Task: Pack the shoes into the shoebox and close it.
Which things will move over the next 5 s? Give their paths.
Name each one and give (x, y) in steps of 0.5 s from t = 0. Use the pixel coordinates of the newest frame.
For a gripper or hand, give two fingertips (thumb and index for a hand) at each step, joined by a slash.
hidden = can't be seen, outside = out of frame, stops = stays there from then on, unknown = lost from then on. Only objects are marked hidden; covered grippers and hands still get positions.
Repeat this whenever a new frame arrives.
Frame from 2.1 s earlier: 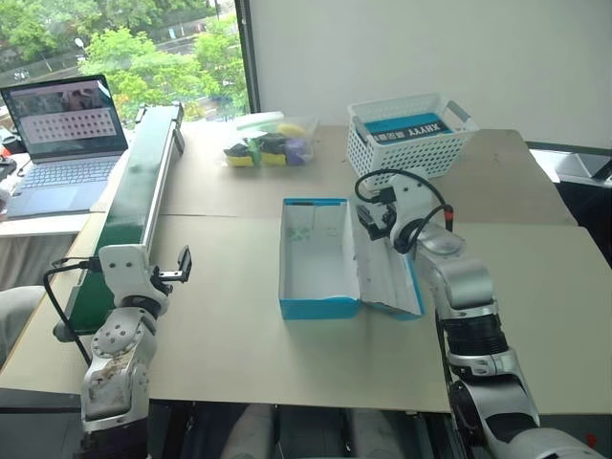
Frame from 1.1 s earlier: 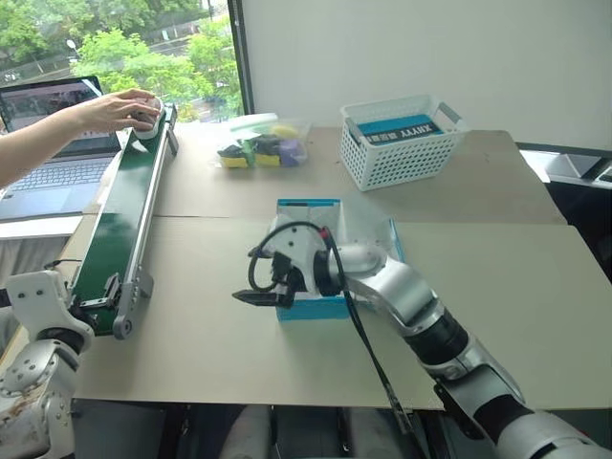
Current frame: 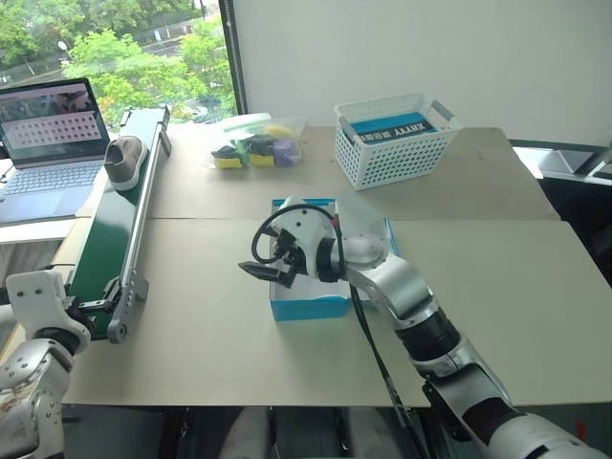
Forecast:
grey sneaker with white sole: (125, 162) (117, 187) (107, 217) (100, 248) (96, 265) (116, 234) (256, 187) (270, 178) (283, 168) (299, 165) (306, 200)
left gripper: (61, 281)/(116, 278) (61, 281)/(116, 279) (61, 286)/(115, 285) (66, 289)/(113, 290) (73, 283)/(111, 286) (96, 252)/(131, 252) (233, 212)/(263, 218) (236, 214)/(270, 225) (239, 217)/(277, 232) (240, 223)/(279, 244) (236, 240)/(271, 268)
right gripper: (237, 264)/(261, 229) (241, 268)/(264, 233) (241, 268)/(264, 233) (244, 264)/(267, 230) (248, 256)/(272, 225) (248, 240)/(269, 216) (245, 197)/(256, 194) (260, 186)/(272, 181) (276, 174)/(288, 167) (291, 163)/(304, 157) (296, 199)/(307, 191)

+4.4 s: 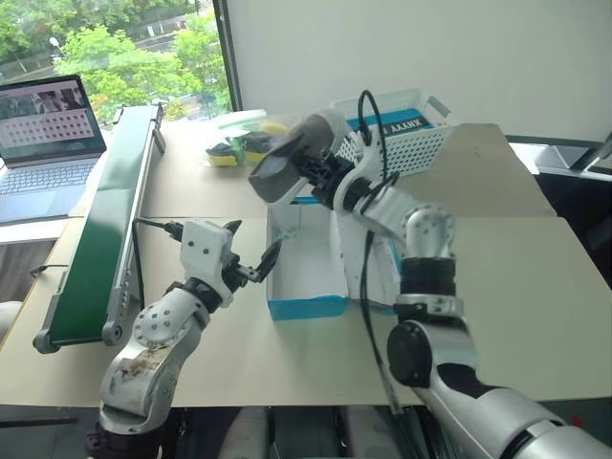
grey sneaker with white sole: (297, 158) (304, 193) (311, 229) (315, 258) stops
grey sneaker with white sole: hidden hidden hidden hidden hidden hidden (34, 150) (132, 117) (125, 135) (118, 158) (110, 185)
left gripper: (241, 220)/(281, 239) (237, 237)/(273, 263) (233, 253)/(264, 288) (231, 265)/(258, 305) (143, 238)/(189, 248) (85, 245)/(139, 243) (67, 269)/(121, 266) (75, 273)/(129, 271) (76, 273)/(129, 271) (75, 274)/(129, 271) (73, 278)/(127, 275)
right gripper: (290, 156)/(303, 150) (295, 192)/(306, 184) (301, 228)/(309, 218) (301, 251)/(308, 240) (287, 223)/(302, 205) (281, 251)/(298, 222) (269, 272)/(288, 241) (261, 266)/(285, 242) stops
human hand: outside outside outside outside outside outside (50, 176)/(50, 159) (113, 150)/(120, 136) (16, 234)/(13, 204) outside outside

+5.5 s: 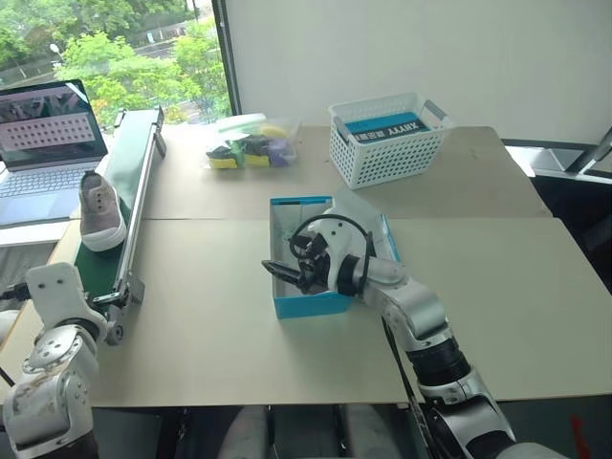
grey sneaker with white sole: (101, 212) (90, 247) (85, 251) (81, 248) (76, 249) (78, 266) (80, 279) (81, 292) (81, 289) (84, 289) (98, 281)
left gripper: (72, 281)/(125, 279) (73, 285)/(126, 283) (72, 285)/(116, 283) (70, 283)/(99, 284) (67, 280)/(107, 278) (65, 301)/(153, 296) (58, 306)/(120, 306) (51, 311)/(88, 316) (63, 308)/(94, 307) (73, 308)/(99, 301) (76, 307)/(96, 313)
right gripper: (261, 262)/(285, 240) (262, 262)/(286, 240) (263, 264)/(287, 242) (265, 265)/(288, 243) (266, 264)/(289, 243) (267, 265)/(290, 244) (268, 266)/(291, 246) (269, 268)/(293, 248) (273, 264)/(297, 246) stops

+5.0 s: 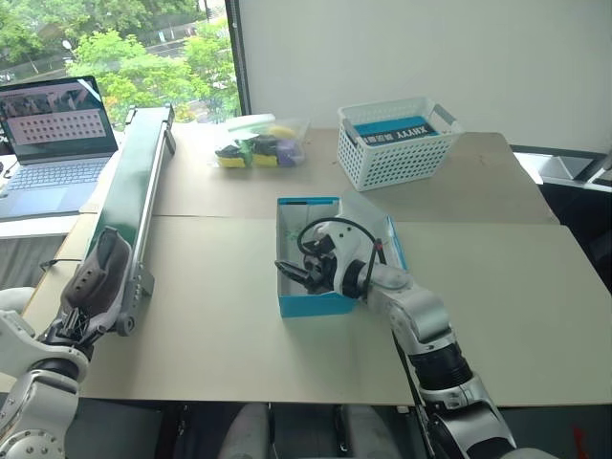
grey sneaker with white sole: (325, 258) (319, 259) (319, 259) (316, 258) (316, 258) (318, 257) (318, 257) (317, 256) (315, 253) stops
grey sneaker with white sole: (98, 281) (138, 239) (243, 201) (264, 205) (262, 208) (284, 180) (302, 228) (297, 250) (291, 250) stops
left gripper: (76, 307)/(96, 313) (112, 266)/(127, 277) (219, 229)/(228, 239) (239, 231)/(245, 241) (237, 233)/(243, 243) (230, 247)/(255, 252) (218, 268)/(242, 287) (222, 277)/(244, 301) (231, 280)/(252, 305) (237, 281)/(257, 307) (240, 280)/(258, 306)
right gripper: (274, 262)/(298, 245) (270, 258)/(296, 241) (259, 225)/(270, 222) (269, 207)/(278, 204) (271, 208)/(280, 205) (290, 184)/(299, 180) (304, 222)/(313, 216) (298, 236)/(305, 229) (292, 227)/(297, 220) (301, 227)/(304, 221) (324, 274)/(328, 269)

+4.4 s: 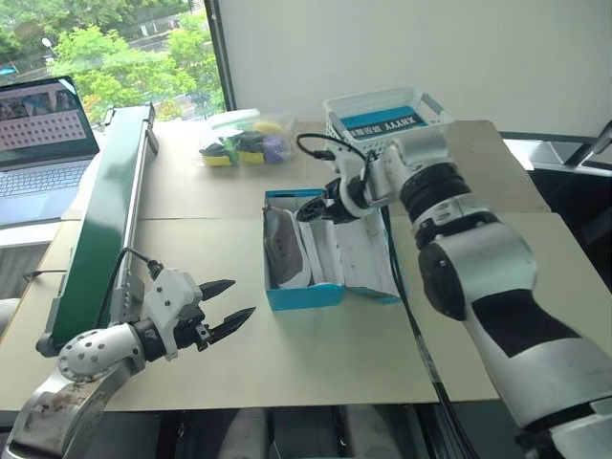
grey sneaker with white sole: (313, 251) (313, 251) (313, 250) (318, 251) (305, 253) (299, 253) (304, 252) (304, 249) (302, 248) hidden hidden
blue shoebox with hinged lid: (322, 249) (323, 248) (325, 248) (331, 250) (319, 252) (312, 253) (320, 251) (324, 242) (308, 237) (296, 245) (294, 249)
left gripper: (236, 281)/(256, 307) (239, 280)/(258, 307) (242, 279)/(259, 306) (233, 273)/(250, 299) (239, 268)/(254, 296) (239, 270)/(253, 298) (235, 272)/(250, 300) (235, 267)/(250, 296) (231, 271)/(247, 298) (226, 273)/(245, 299) (219, 274)/(239, 299)
right gripper: (296, 218)/(299, 211) (319, 265)/(323, 259) (342, 312)/(347, 307) (370, 334)/(372, 326) (371, 325)/(373, 320) (340, 322)/(344, 318) (355, 298)/(361, 292) (387, 269)/(394, 264) (354, 198)/(359, 192) (282, 190)/(287, 185) (266, 227)/(271, 221)

